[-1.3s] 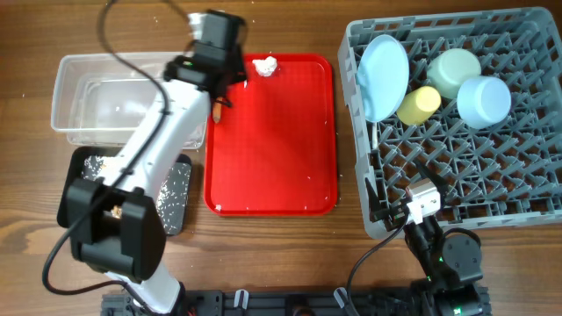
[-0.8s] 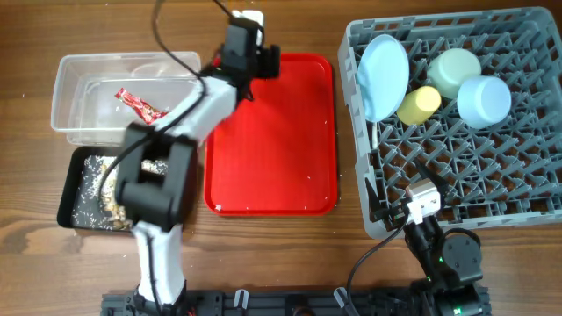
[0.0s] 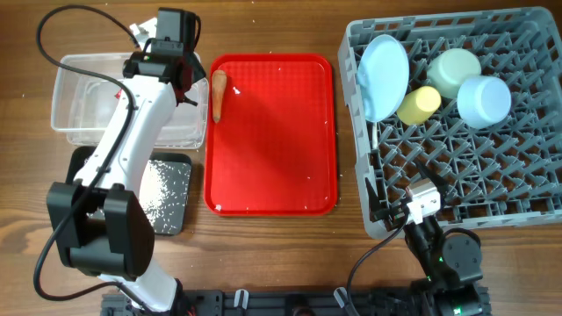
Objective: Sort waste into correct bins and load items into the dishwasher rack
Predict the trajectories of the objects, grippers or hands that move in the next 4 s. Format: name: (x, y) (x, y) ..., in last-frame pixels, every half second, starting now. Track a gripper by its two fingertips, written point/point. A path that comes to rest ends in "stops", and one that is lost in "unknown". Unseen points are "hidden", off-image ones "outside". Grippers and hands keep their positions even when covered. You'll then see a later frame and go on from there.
orange carrot: (218, 95) hidden hidden hidden (179, 98) stops
red candy wrapper: (137, 106) (115, 111) (114, 111) (113, 111) hidden hidden (112, 111) stops
red tray: (270, 134) (270, 134) (277, 133) (290, 132) stops
robot's left gripper: (157, 81)/(185, 67) (216, 96)/(239, 95) (221, 86)/(233, 86) (183, 82)/(191, 80) (143, 79)/(178, 49) (134, 122)/(184, 102) (98, 194)/(154, 173) (130, 178)/(170, 166) (143, 178)/(180, 167)

